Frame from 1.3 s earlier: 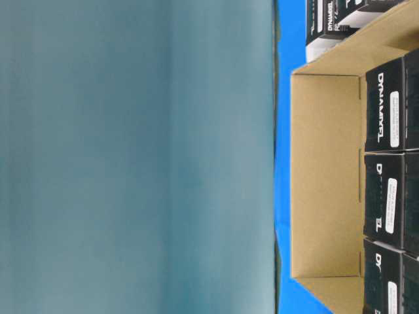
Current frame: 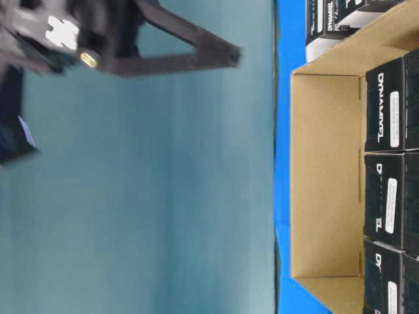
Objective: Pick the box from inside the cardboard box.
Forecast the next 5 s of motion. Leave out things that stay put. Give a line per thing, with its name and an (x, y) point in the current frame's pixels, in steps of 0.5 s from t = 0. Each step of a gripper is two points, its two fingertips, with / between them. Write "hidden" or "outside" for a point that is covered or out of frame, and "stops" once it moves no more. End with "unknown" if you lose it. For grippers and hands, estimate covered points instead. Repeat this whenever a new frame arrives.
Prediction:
small black Dynamixel box: (398, 106) (398, 106) (398, 106) (398, 106) (399, 106) (395, 107) (383, 111) (378, 111) (378, 109) stops
black robot gripper: (240, 56)/(236, 63) (283, 90)/(280, 98) (320, 97)/(310, 105) (356, 104)/(340, 112) (383, 106)/(362, 115) (389, 108)/(368, 116) (369, 113)/(356, 119) (371, 112)/(356, 118) (388, 106)/(366, 116) (402, 102)/(375, 114) (405, 105)/(382, 116)

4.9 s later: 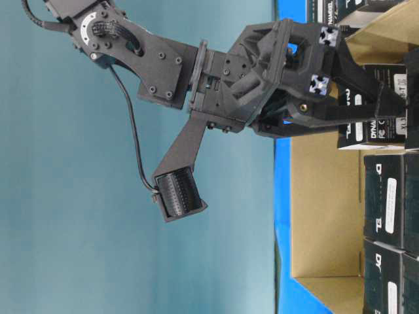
small black Dynamixel box: (378, 107) (378, 109) (242, 118) (155, 22) hidden hidden hidden hidden hidden hidden hidden
black robot gripper: (405, 105)/(381, 116) (405, 107)/(384, 117) (247, 119)/(242, 124) (161, 6)/(160, 15) outside outside outside outside outside outside outside

